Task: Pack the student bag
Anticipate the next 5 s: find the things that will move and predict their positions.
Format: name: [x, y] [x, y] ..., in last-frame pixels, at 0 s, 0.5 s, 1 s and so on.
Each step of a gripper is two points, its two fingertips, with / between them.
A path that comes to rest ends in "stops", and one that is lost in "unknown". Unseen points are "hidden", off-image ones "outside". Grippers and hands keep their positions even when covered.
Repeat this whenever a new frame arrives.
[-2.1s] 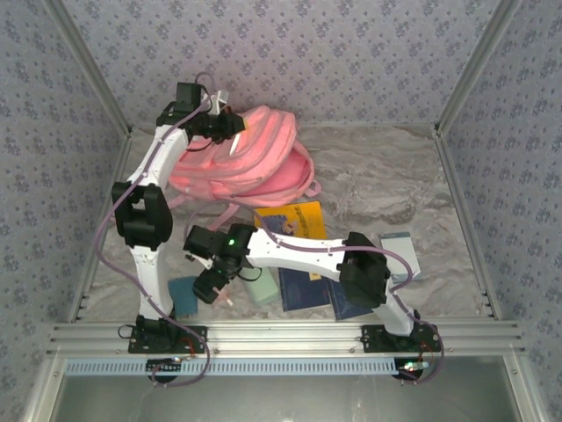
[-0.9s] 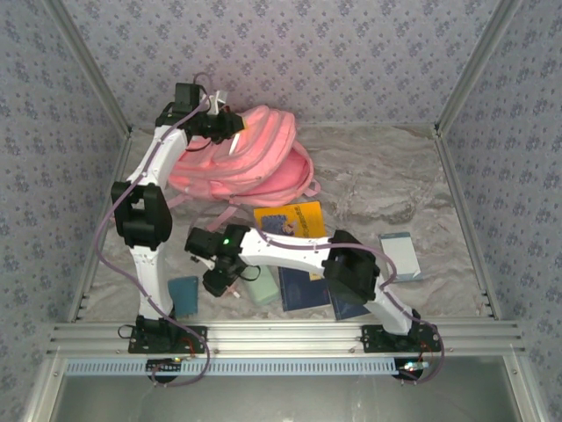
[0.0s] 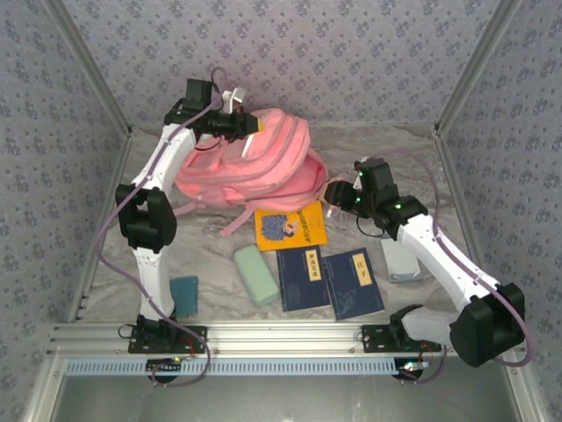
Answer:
pink backpack: [252, 164] [261, 165] [264, 166] [266, 165] [262, 163] [253, 155] [251, 155] [254, 162] [258, 169] stops
coiled pink cable: [335, 193] [322, 176] hidden hidden hidden hidden hidden hidden hidden hidden hidden
robot's left gripper: [263, 128]/[263, 128] [265, 124]/[265, 124] [265, 123]/[265, 123] [262, 119]/[262, 119] [254, 114]/[254, 114] [240, 110]/[240, 110] [230, 95]/[230, 95] [258, 117]/[258, 117] [258, 136]/[258, 136] stops
robot's right gripper: [328, 193]/[342, 198] [311, 166]/[323, 173] [272, 165]/[280, 174] [234, 167]/[245, 182] [259, 160]/[272, 176] [293, 153]/[310, 165] [289, 173]/[313, 175] [254, 258]/[278, 238] [248, 287]/[272, 265] [250, 297]/[274, 275] [252, 294]/[271, 278]

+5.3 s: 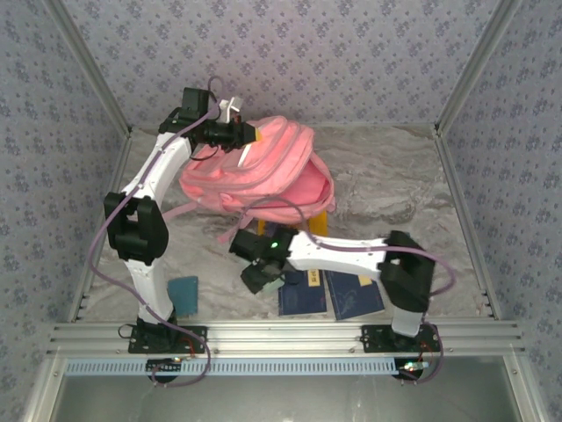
pink backpack: [259, 171] [264, 176] [268, 182] [271, 184] [272, 183] [271, 184] [268, 189] stops
pale green case: [263, 264] [274, 235] [285, 206] [292, 188] hidden hidden hidden hidden hidden hidden hidden
teal wallet: [183, 296] [183, 296] [183, 296] [183, 296] [183, 296] [183, 296] [183, 296] [183, 296] [184, 296] [194, 289] [221, 276]
robot's left gripper: [260, 138]/[260, 138] [265, 138]/[265, 138] [271, 143]/[271, 143] [270, 142]/[270, 142] [265, 136]/[265, 136] [262, 135]/[262, 135] [267, 155]/[277, 152] [186, 217]/[212, 203] [164, 289]/[190, 267] [185, 296]/[204, 271] [210, 282]/[223, 257]
robot's right gripper: [255, 281]/[275, 266] [329, 223]/[351, 223] [310, 202]/[329, 205] [273, 171]/[285, 186] [265, 162]/[281, 181] [305, 167]/[327, 181] [342, 171]/[374, 181] [290, 213]/[322, 202] [271, 254]/[297, 236] [262, 269]/[286, 250] [245, 281]/[266, 266]

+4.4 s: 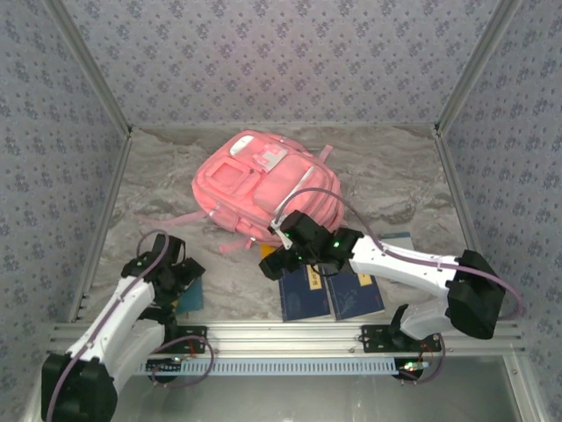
teal wallet: [188, 293] [220, 276] [222, 276] [221, 276] [219, 277] [217, 278] [217, 277] [218, 278] [234, 252] [248, 226] [249, 221]
robot's left gripper: [177, 301]/[199, 276] [209, 282]/[223, 257] [201, 276]/[213, 261] [199, 279]/[199, 279] [201, 283]/[201, 283] [202, 283]/[202, 283] [202, 283]/[202, 283] [201, 281]/[201, 281] [192, 261]/[209, 245] [224, 224]/[236, 213] [243, 217]/[249, 210]
robot's right gripper: [265, 265]/[290, 246] [249, 282]/[270, 264] [237, 275]/[251, 269] [225, 274]/[240, 267] [223, 276]/[239, 270] [217, 273]/[232, 270] [212, 269]/[227, 269] [224, 271]/[229, 271] [242, 247]/[243, 246] [258, 219]/[258, 219] [257, 216]/[259, 216]

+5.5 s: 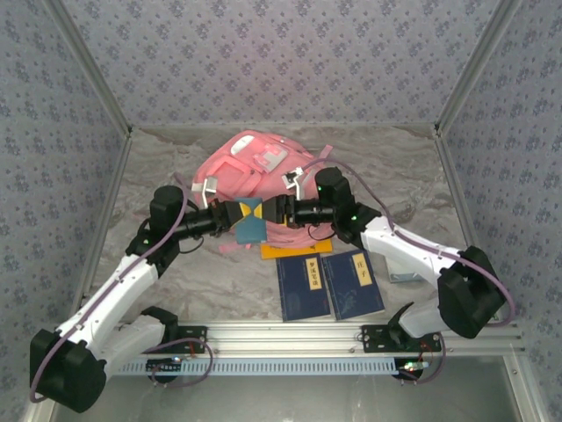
teal wallet: [249, 221] [249, 218] [253, 217] [322, 198] [370, 199] [373, 205] [369, 209] [371, 206] [363, 202] [311, 200] hidden
robot's left gripper: [249, 212]/[250, 211] [248, 209]/[249, 208] [248, 213]/[252, 208] [257, 188]/[273, 183] [292, 187]/[305, 188] [303, 196]/[309, 197] [302, 198]/[306, 199] [302, 196]/[302, 196] [265, 148]/[265, 148] stops
robot's right gripper: [255, 212]/[265, 216] [252, 209]/[257, 215] [257, 211]/[258, 212] [331, 184]/[333, 185] [380, 197]/[382, 198] [375, 201]/[377, 202] [371, 205]/[373, 206] [374, 203]/[376, 204] [371, 196]/[372, 198] [306, 190]/[308, 190] [263, 189]/[264, 190]

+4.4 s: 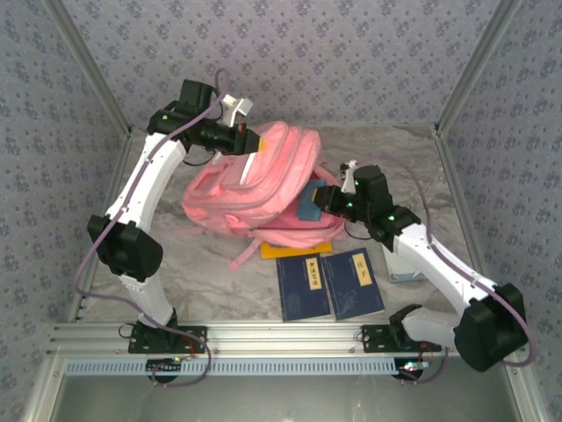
pink backpack: [267, 187] [267, 187] [264, 190] [260, 181] [241, 175] [252, 186] [244, 186] [230, 191] [221, 194] stops
white and grey calculator: [400, 258] [400, 258] [400, 258] [400, 258] [400, 258] [400, 258] [400, 258] [389, 244] [373, 229] [366, 224] [362, 223]
robot's left gripper: [264, 147]/[264, 147] [268, 148]/[268, 148] [267, 142]/[267, 142] [247, 133]/[247, 133] [228, 131]/[228, 131] [248, 151]/[248, 151] [243, 151]/[243, 151] [229, 158]/[229, 158] [232, 159]/[244, 156] [308, 179]/[321, 179] [334, 202]/[347, 200]
robot's right gripper: [315, 195]/[316, 196] [274, 186]/[275, 187] [226, 192]/[232, 196] [220, 185]/[240, 193] [260, 179]/[284, 183] [348, 206]/[379, 216] [400, 246]/[422, 272] [391, 245]/[410, 270] [377, 205]/[395, 225] [383, 211]/[400, 232] [375, 217]/[387, 235]

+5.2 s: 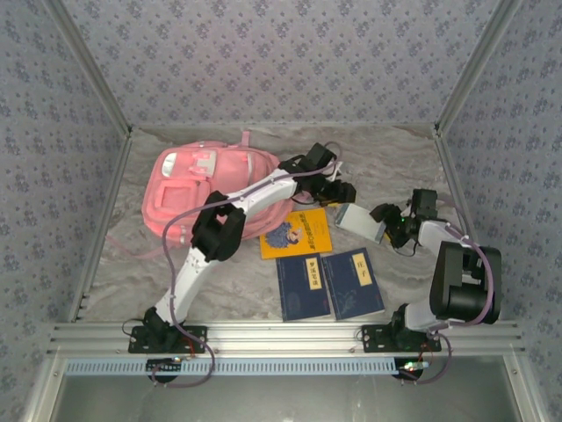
white and grey calculator: [361, 222] [357, 222] [356, 221] [356, 219] [356, 219] [359, 215] [362, 212] [359, 209] [344, 202] [321, 178] [312, 181]
robot's left gripper: [341, 204]/[353, 202] [335, 207]/[350, 206] [336, 209]/[351, 208] [336, 209]/[351, 208] [337, 209]/[348, 205] [341, 203]/[349, 200] [354, 213]/[362, 209] [353, 213]/[355, 212] [333, 204]/[336, 203] [311, 185]/[313, 183] [302, 190]/[303, 188]
robot's right gripper: [372, 216]/[383, 233] [368, 216]/[379, 232] [364, 217]/[376, 233] [364, 215]/[375, 232] [365, 215]/[375, 232] [366, 215]/[376, 232] [364, 214]/[374, 230] [364, 212]/[374, 229] [369, 195]/[384, 217] [339, 176]/[343, 195] [328, 176]/[328, 183]

